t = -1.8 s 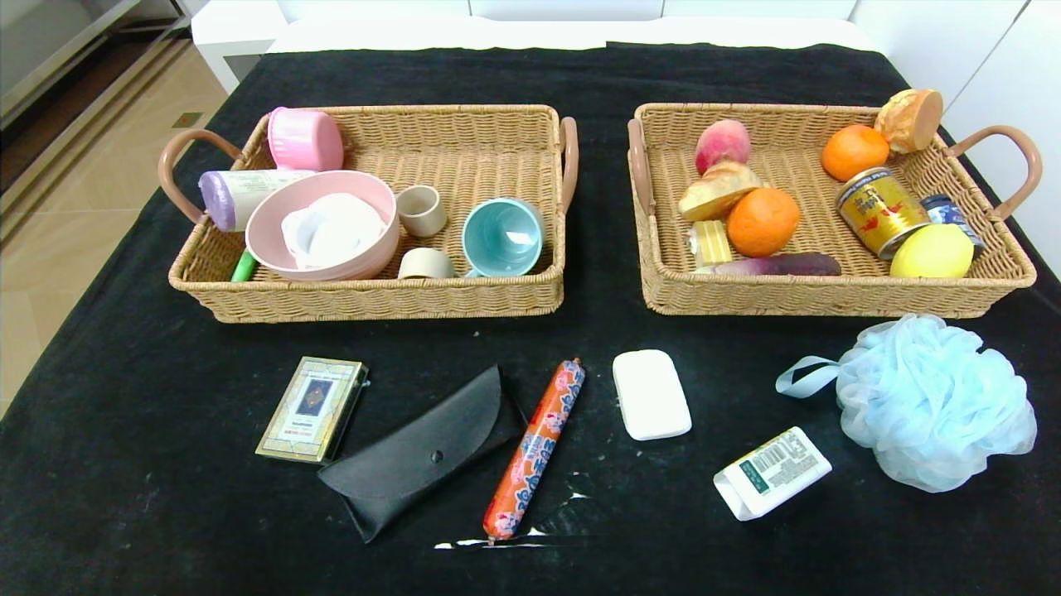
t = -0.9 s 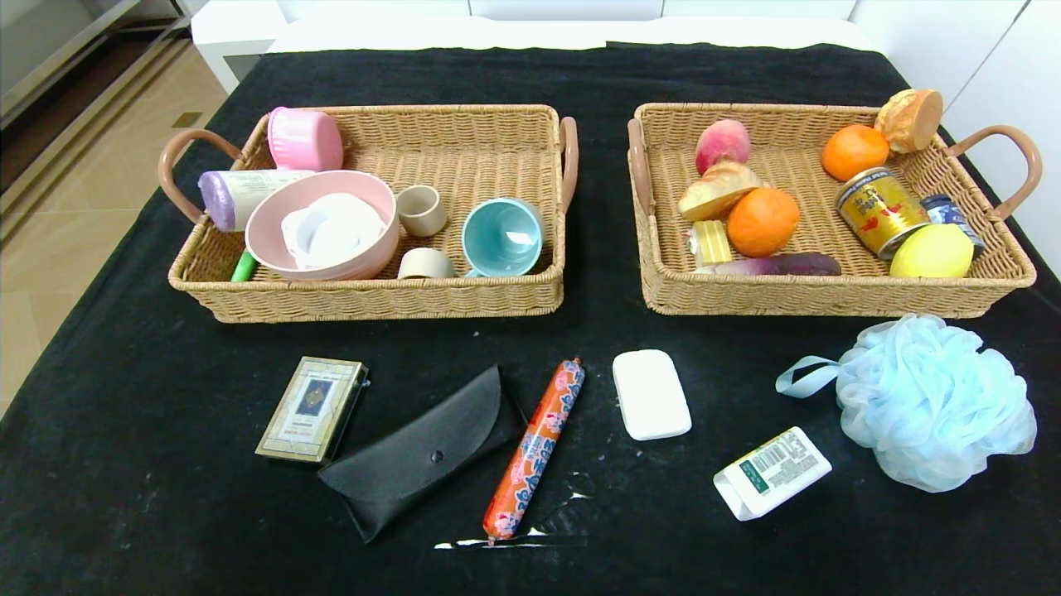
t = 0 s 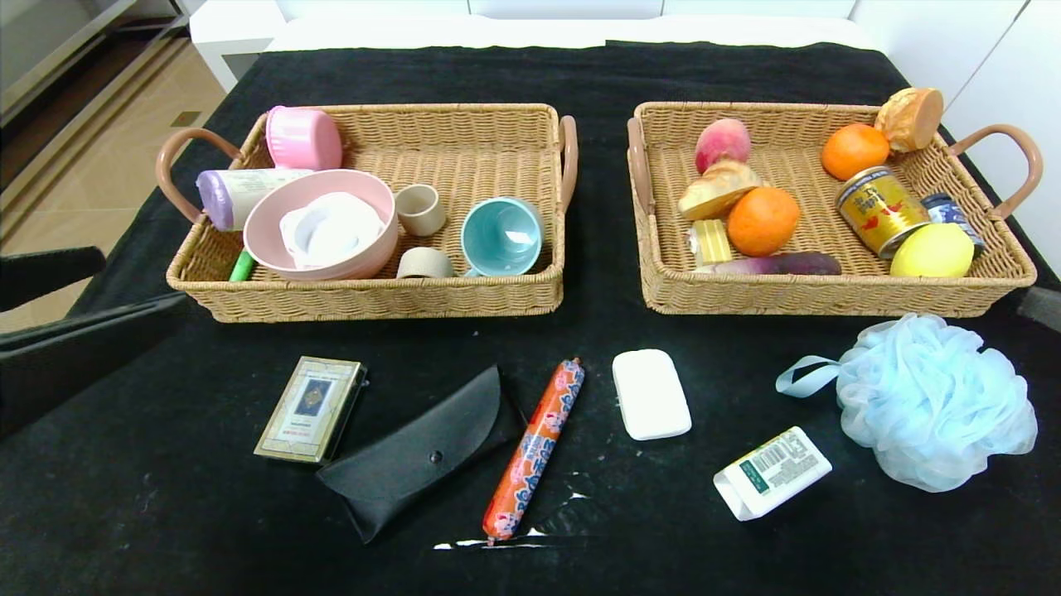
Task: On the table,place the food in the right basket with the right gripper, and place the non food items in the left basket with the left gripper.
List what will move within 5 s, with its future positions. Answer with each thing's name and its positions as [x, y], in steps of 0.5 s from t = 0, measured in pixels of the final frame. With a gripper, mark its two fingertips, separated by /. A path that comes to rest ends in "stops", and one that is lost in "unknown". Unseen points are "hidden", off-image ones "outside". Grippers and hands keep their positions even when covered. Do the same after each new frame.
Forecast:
left gripper: [103, 258]/[189, 303] [231, 251]/[304, 314] [265, 265]/[343, 358] [267, 266]/[344, 359] [271, 269]/[348, 361] [277, 275]/[355, 366] [283, 281]/[362, 371] stops
right gripper: [1016, 300]/[1059, 273] [923, 307]/[1008, 272] [841, 366]/[937, 324] [813, 429]/[973, 377] [786, 459]/[976, 417] [761, 440]/[928, 438] [736, 421]/[881, 459] [722, 419]/[852, 475] [714, 428]/[834, 489] [710, 437]/[819, 499] [722, 446]/[812, 496]

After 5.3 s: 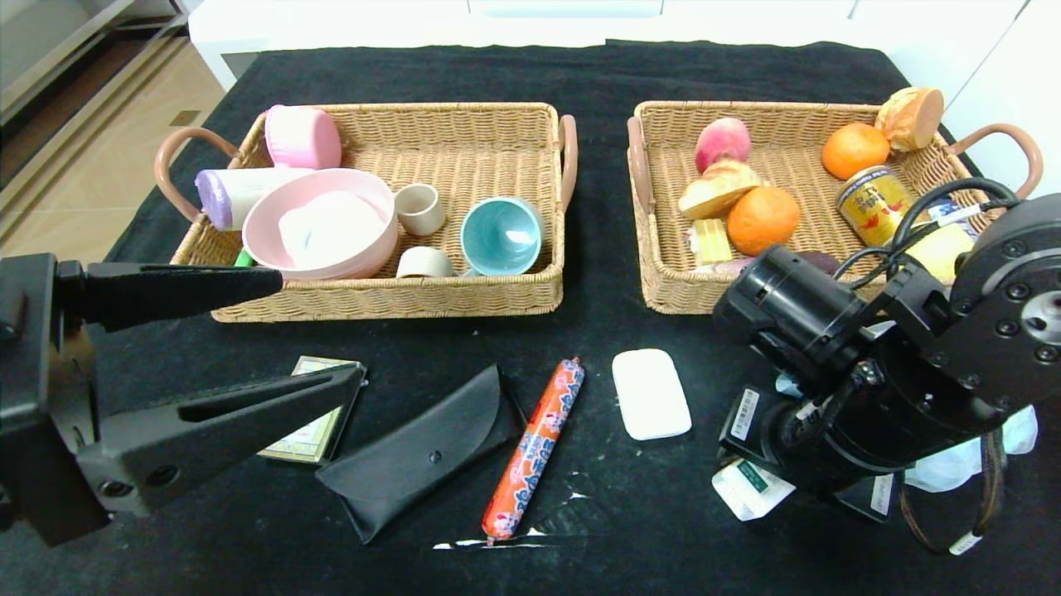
small white drink carton: [771, 472] [769, 474] [770, 472] [774, 454] [780, 404] [804, 331] [838, 242] [858, 157] [855, 136] [849, 160] [836, 219]
right gripper: [729, 452]/[807, 493] [736, 459]/[802, 489] [735, 457]/[804, 486] [732, 441]/[807, 466] [733, 395]/[816, 412] [758, 325]/[840, 337] [794, 241]/[873, 251] [817, 159]/[895, 167] [817, 139]/[891, 148] [816, 136]/[893, 146] [806, 137]/[897, 149]

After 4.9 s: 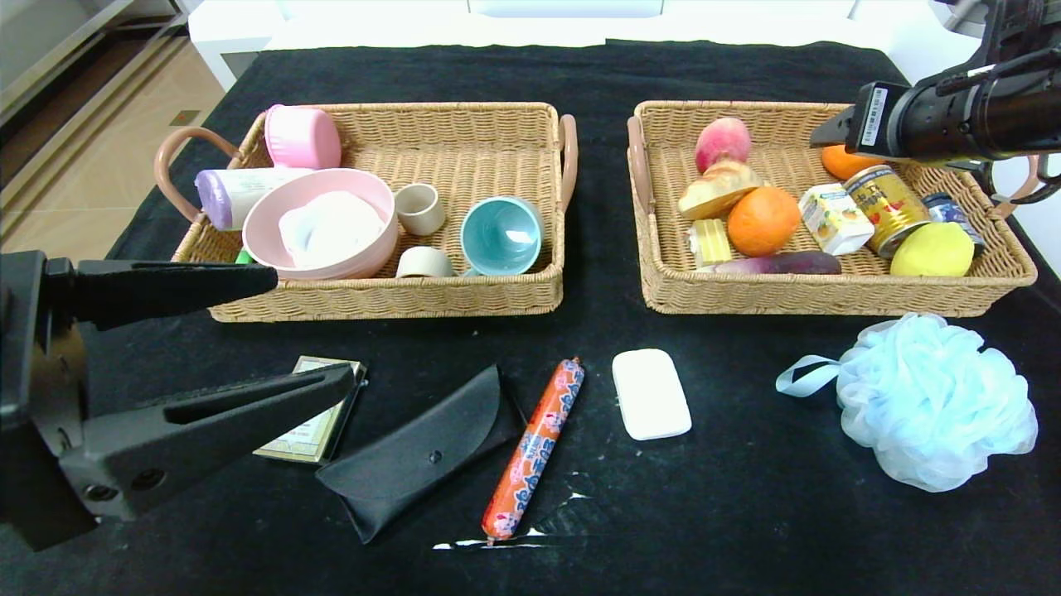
right gripper: [809, 137]/[899, 149] [797, 137]/[892, 149] [818, 146]/[912, 147] [860, 166]/[948, 151] [851, 214]/[940, 188] [786, 280]/[885, 249] [723, 343]/[829, 306] [675, 380]/[767, 342] [625, 389]/[713, 359] [603, 394]/[694, 373] [599, 400]/[691, 382]

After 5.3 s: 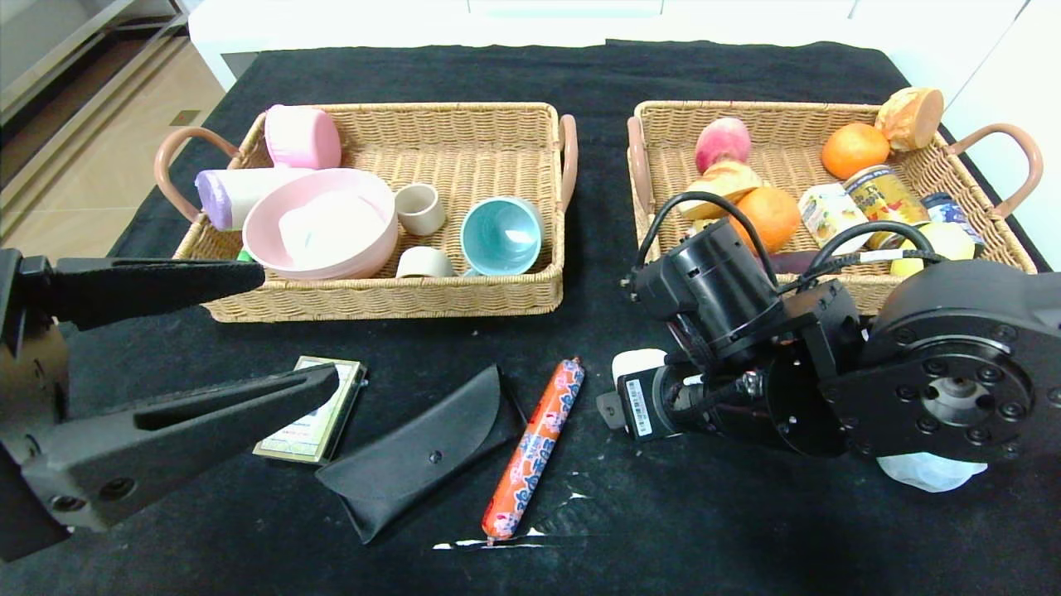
white soap bar: [652, 394] [650, 394] [647, 365] [644, 334] [631, 287] [593, 195] [554, 103] [506, 101] [492, 123] [491, 143] [491, 163]
left gripper: [265, 275]/[340, 374] [267, 278]/[341, 377] [267, 279]/[342, 378] [267, 279]/[342, 379] [268, 280]/[343, 379] [272, 279]/[346, 377] [275, 278]/[350, 376] [275, 280]/[348, 382] [277, 283]/[350, 388] stops
right gripper: [597, 404]/[690, 387] [611, 402]/[687, 389] [608, 373]/[683, 360] [605, 341]/[680, 329] [591, 292]/[668, 281] [551, 195]/[629, 188] [511, 98]/[590, 94] [463, 107]/[544, 97] [452, 139]/[530, 127] [446, 152]/[534, 137] [441, 161]/[539, 145]

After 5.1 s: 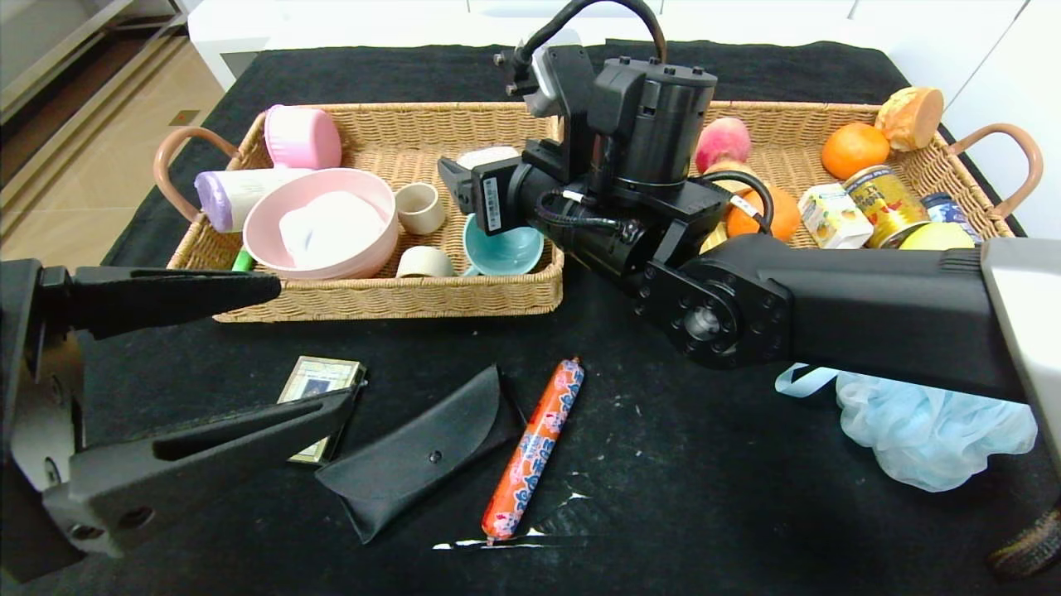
light blue bath pouf: [930, 401] [930, 401] [930, 401] [930, 401] [930, 401] [930, 401] [930, 401] [929, 401] [921, 401] [912, 401] [907, 401]
left gripper: [280, 288]/[355, 396] [280, 287]/[354, 395] [270, 278]/[343, 387] [269, 277]/[343, 386] [273, 281]/[348, 388] [282, 290]/[358, 394] [285, 293]/[359, 400] [294, 302]/[368, 407] [297, 304]/[371, 411] stops
right gripper: [439, 164]/[540, 147] [437, 160]/[539, 143] [471, 152]/[560, 132] [580, 159]/[668, 137] [702, 167]/[787, 144] [827, 212]/[927, 184] [891, 288]/[992, 253] [905, 347]/[993, 309] [878, 365]/[966, 327] [850, 382]/[939, 345] [839, 394]/[916, 360]

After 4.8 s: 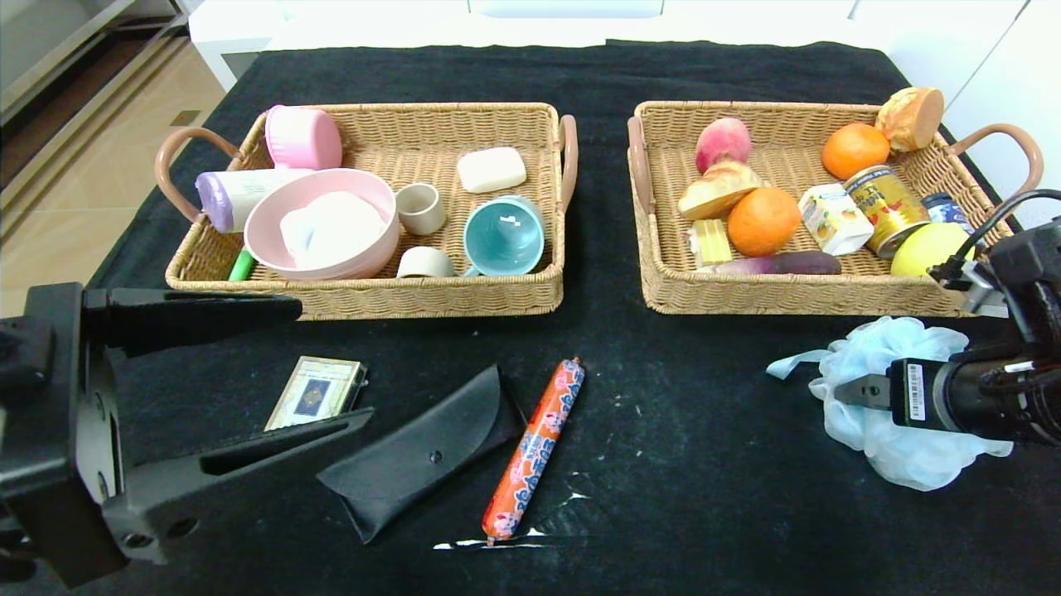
light blue bath pouf: [907, 401] [908, 402] [908, 402] [911, 389] [887, 381] [816, 396] [733, 421] [684, 442] [665, 453] stops
right gripper: [834, 392]/[923, 356] [846, 395]/[906, 366] [856, 397]/[892, 375] [860, 388]/[890, 369] [833, 385]/[865, 367] [764, 407]/[798, 388] [688, 439]/[723, 418] [644, 462]/[680, 438] [624, 472]/[684, 434] [620, 474]/[715, 420] [627, 472]/[733, 419]

